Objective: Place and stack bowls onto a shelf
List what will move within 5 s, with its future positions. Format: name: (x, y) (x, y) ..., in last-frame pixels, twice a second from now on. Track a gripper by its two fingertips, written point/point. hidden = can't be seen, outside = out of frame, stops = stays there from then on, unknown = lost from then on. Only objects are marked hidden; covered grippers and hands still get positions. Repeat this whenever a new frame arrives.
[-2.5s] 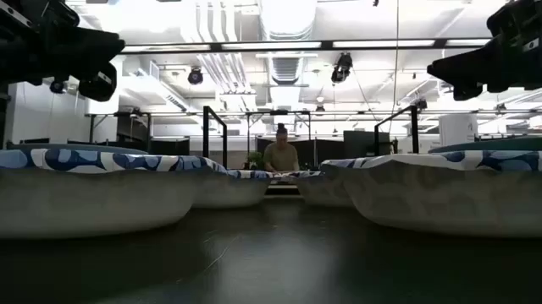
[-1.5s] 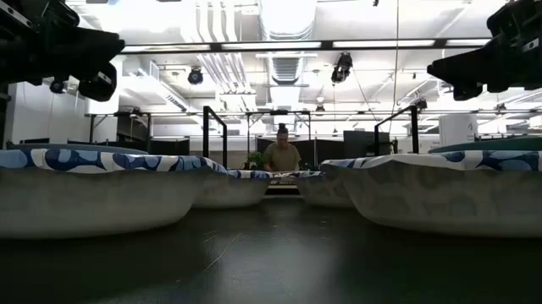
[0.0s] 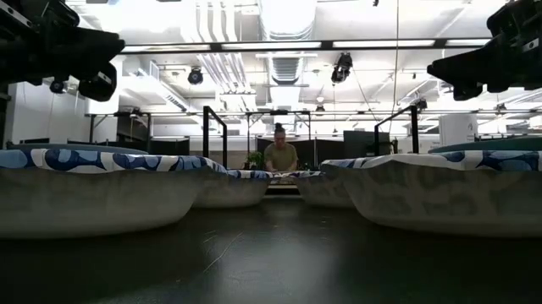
left gripper: (124, 43)/(119, 36) (124, 43)/(119, 36) (124, 43)/(119, 36) (118, 26)/(112, 22) (110, 4)/(103, 4) (119, 4)/(113, 1) outside outside outside (175, 10)/(168, 12) (160, 48)/(157, 44)
right gripper: (427, 70)/(433, 63) (427, 70)/(433, 63) (427, 70)/(433, 63) (422, 44)/(427, 38) (415, 12)/(419, 6) (374, 9)/(375, 2) (344, 20)/(343, 9) (309, 35)/(307, 25) (282, 60)/(277, 54) (277, 82)/(272, 76) (278, 79)/(272, 74)

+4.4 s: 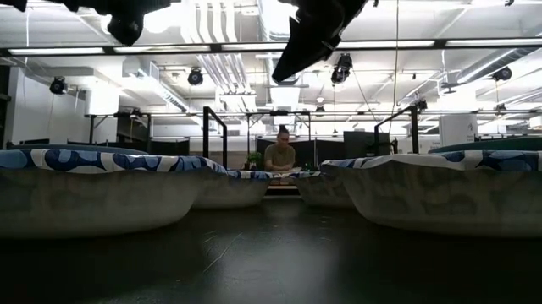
blue-patterned paper bowl: (224, 188) (224, 188) (224, 188) (224, 188) (224, 188) (224, 187) (225, 185) (237, 170) (266, 154) (266, 161) (266, 163)
left gripper: (180, 1)/(171, 3) (159, 49)/(157, 45) (161, 45)/(160, 41) (162, 45)/(161, 40) (163, 46)/(162, 41) (164, 45)/(162, 40) (164, 44)/(162, 39) (164, 43)/(163, 38) (165, 41)/(164, 35) (165, 40)/(164, 34) (168, 34)/(166, 28)
right gripper: (277, 83)/(272, 77) (279, 77)/(274, 72) (275, 88)/(268, 83) (272, 104)/(260, 99) (269, 138)/(256, 134) (265, 172)/(256, 169) (258, 170)/(252, 168) (262, 152)/(259, 150) (296, 140)/(292, 138) (300, 151)/(296, 149) (305, 155)/(294, 152)

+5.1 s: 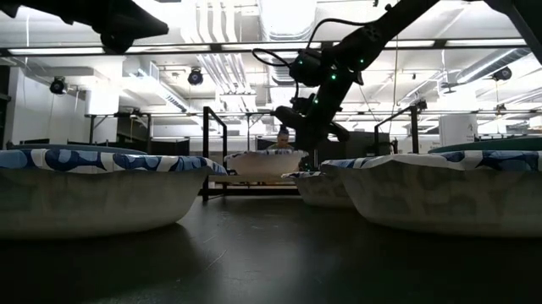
pink bowl: hidden hidden hidden hidden hidden hidden hidden hidden (108, 126) (192, 65) (268, 27)
left gripper: (169, 32)/(167, 26) (169, 23)/(168, 15) (176, 45)/(179, 37) (136, 104)/(147, 99) (127, 121)/(138, 121) (122, 143)/(133, 144) (117, 170)/(130, 170) (123, 171)/(128, 171) (133, 121)/(137, 120) (206, 54)/(210, 53) (276, 13)/(280, 12)
right gripper: (307, 155)/(294, 152) (307, 131)/(294, 127) (324, 111)/(325, 90) (341, 101)/(338, 92) (351, 93)/(347, 88) (364, 90)/(360, 86) (368, 91)/(363, 87) (368, 91)/(363, 87) (374, 98)/(370, 94) (394, 54)/(390, 48) (411, 19)/(407, 12)

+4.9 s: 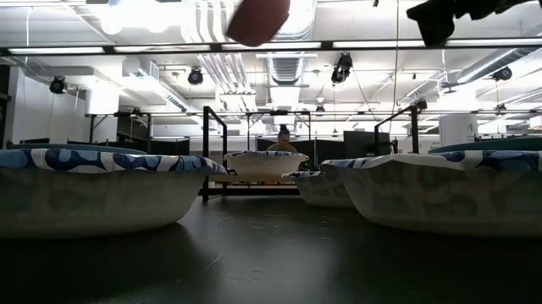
pink bowl: (258, 17) (309, 69) (331, 106) (337, 125) (342, 144) (344, 152) stops
left gripper: (264, 0)/(268, 0) (324, 65)/(328, 62) (351, 106)/(355, 104) (355, 118)/(359, 115) (359, 129)/(363, 126) (340, 110)/(347, 109) (302, 69)/(311, 69) (259, 52)/(268, 45) (219, 62)/(229, 51) (156, 89)/(167, 75) (126, 118)/(143, 107)
right gripper: (410, 19)/(406, 11) (413, 23)/(411, 15) (413, 23)/(411, 15) (413, 23)/(411, 15) (413, 23)/(411, 15) (403, 38)/(403, 28) (381, 73)/(381, 64) (368, 123)/(365, 118) (364, 142)/(360, 138) (371, 104)/(367, 99) (386, 85)/(382, 81)

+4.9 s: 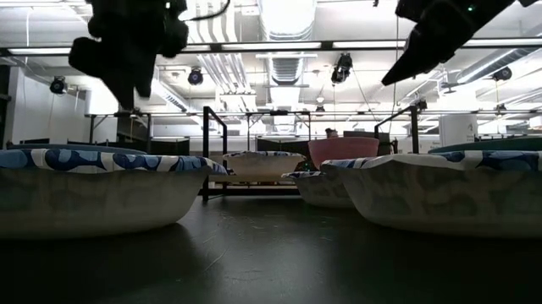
blue bowl: (80, 175) (80, 175) (80, 175) (122, 143) (233, 72) (317, 53) (334, 95) (346, 117) (347, 129) (338, 130) (338, 130)
left gripper: (130, 111)/(147, 99) (114, 147)/(129, 142) (109, 161)/(118, 159) (132, 131)/(137, 130) (221, 60)/(225, 58) (312, 51)/(316, 48) (330, 92)/(334, 89) (332, 102)/(337, 100) (316, 94)/(323, 90) (279, 61)/(287, 53) (242, 43)/(249, 33)
right gripper: (385, 85)/(381, 81) (390, 82)/(385, 78) (390, 83)/(386, 79) (396, 87)/(393, 82) (412, 72)/(409, 67) (428, 31)/(425, 25) (437, 16)/(435, 10) (439, 15)/(436, 9) (427, 24)/(424, 18) (385, 45)/(383, 39) (343, 71)/(340, 67)

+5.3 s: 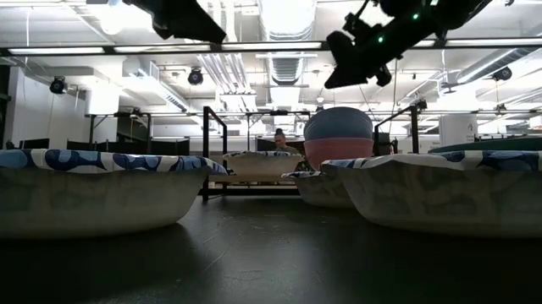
blue bowl: (338, 130) (340, 142) (340, 143) stops
left gripper: (220, 45)/(226, 35) (215, 47)/(221, 39) (214, 47)/(220, 39) (214, 48)/(220, 39) (214, 49)/(220, 41) (215, 50)/(220, 42) (215, 51)/(219, 44) (215, 51)/(219, 45) (215, 51)/(219, 45) (216, 59)/(222, 51) (232, 83)/(239, 71)
right gripper: (328, 89)/(324, 84) (327, 120)/(323, 117) (346, 115)/(342, 112) (354, 116)/(349, 113) (358, 112)/(354, 108) (363, 116)/(358, 114) (367, 121)/(363, 119) (373, 132)/(367, 131) (373, 132)/(368, 131) (361, 104)/(357, 101) (375, 108)/(371, 104)

